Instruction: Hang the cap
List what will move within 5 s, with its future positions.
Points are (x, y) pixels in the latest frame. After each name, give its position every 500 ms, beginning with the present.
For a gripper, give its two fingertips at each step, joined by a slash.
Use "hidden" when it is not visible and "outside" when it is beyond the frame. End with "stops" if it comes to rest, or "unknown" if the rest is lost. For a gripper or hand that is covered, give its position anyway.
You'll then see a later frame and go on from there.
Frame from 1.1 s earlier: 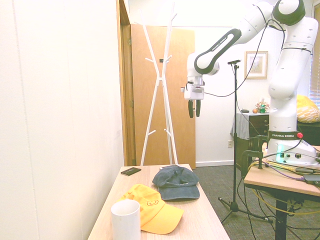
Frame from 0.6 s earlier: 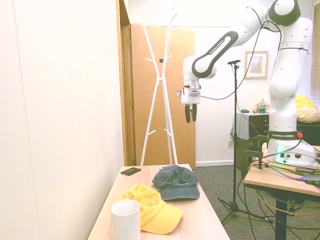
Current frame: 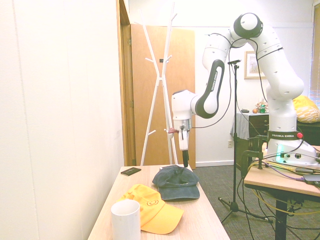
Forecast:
dark blue baseball cap: (176, 182) (176, 182) (176, 182) (176, 183) (176, 183) (172, 163) (169, 115) (169, 72) (166, 57) (165, 63) (166, 73)
robot gripper: (186, 167)/(186, 161) (182, 183)/(182, 175) (181, 182)/(181, 177) (181, 181)/(181, 179) (181, 181)/(181, 179) (173, 152)/(173, 150) (168, 104)/(168, 102) (169, 62)/(169, 60) (167, 46)/(166, 45) (167, 51)/(168, 49) (171, 60)/(174, 57)

